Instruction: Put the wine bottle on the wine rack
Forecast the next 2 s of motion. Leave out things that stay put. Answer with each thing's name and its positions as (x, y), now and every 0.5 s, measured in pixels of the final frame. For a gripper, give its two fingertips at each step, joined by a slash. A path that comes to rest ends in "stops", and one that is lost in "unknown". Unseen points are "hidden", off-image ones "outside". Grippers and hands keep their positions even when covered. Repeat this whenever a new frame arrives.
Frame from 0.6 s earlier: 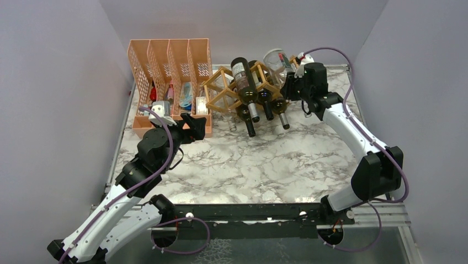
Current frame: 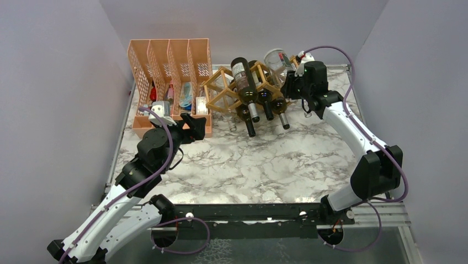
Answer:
robot's left gripper: (185, 120)/(205, 118) (184, 120)/(205, 118) (180, 117)/(202, 116) (177, 112)/(202, 115) (157, 103)/(185, 108)
robot's right gripper: (281, 89)/(288, 89) (279, 83)/(292, 82) (292, 84)/(307, 84) (315, 120)/(332, 123) (346, 115)/(366, 121)

